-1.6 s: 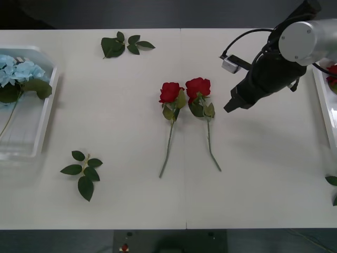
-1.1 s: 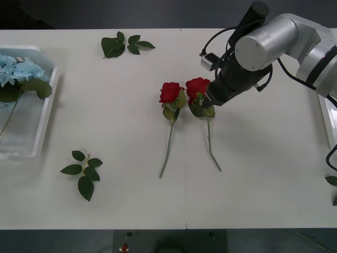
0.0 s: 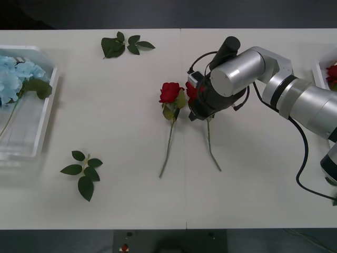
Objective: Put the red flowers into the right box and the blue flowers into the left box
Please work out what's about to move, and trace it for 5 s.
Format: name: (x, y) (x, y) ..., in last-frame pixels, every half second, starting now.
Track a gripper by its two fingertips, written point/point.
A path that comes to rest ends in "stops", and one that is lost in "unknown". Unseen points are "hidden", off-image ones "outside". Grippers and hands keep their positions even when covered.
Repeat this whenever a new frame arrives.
red rose: (204, 120) (205, 119) (206, 119) (281, 82) hidden hidden hidden hidden hidden hidden hidden
robot's left gripper: outside (91, 106)/(65, 104) (120, 128)/(98, 125) (138, 138)/(118, 133) (178, 134)/(158, 127) (179, 125)/(157, 116) (183, 128)/(163, 118) (181, 131)/(166, 123) (182, 125)/(168, 117) (179, 120)/(168, 115) (172, 117)/(172, 117)
robot's right gripper: (192, 117)/(211, 106) (200, 120)/(208, 114) (206, 114)/(207, 114) (282, 79)/(283, 79) outside outside outside (319, 89)/outside (271, 72)/(288, 65) (249, 92)/(256, 81) (245, 93)/(250, 83)

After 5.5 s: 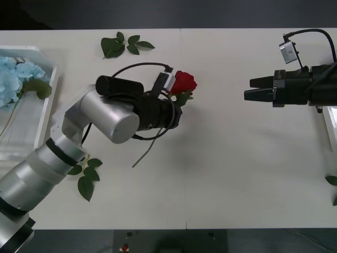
red rose: (167, 114) (132, 95) (160, 67) (197, 73) (213, 77) (227, 73) (250, 67) (269, 62) hidden hidden hidden
robot's left gripper: (175, 111)/(174, 111) (140, 87)/(140, 88) (168, 60)/(168, 60) (211, 72)/(211, 72) (223, 73)/(223, 73) (220, 72)/(214, 73) (183, 79)/(166, 82) (118, 97)/(99, 88) (103, 85)/(89, 77) (121, 93)/(109, 82) (122, 96)/(111, 85)
robot's right gripper: (244, 94)/(249, 83) (235, 92)/(237, 85) (220, 112)/(216, 107) (183, 121)/(182, 116) (174, 121)/(177, 118) (176, 127)/(176, 127) (179, 125)/(179, 125) (266, 102)/(266, 102) outside outside outside

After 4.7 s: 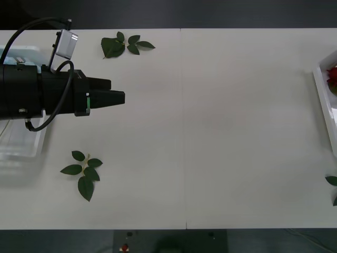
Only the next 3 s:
robot's right gripper: outside outside outside (291, 98)/(297, 81) (253, 92)/(252, 73) (237, 99)/(235, 79) (235, 98)/(234, 76)

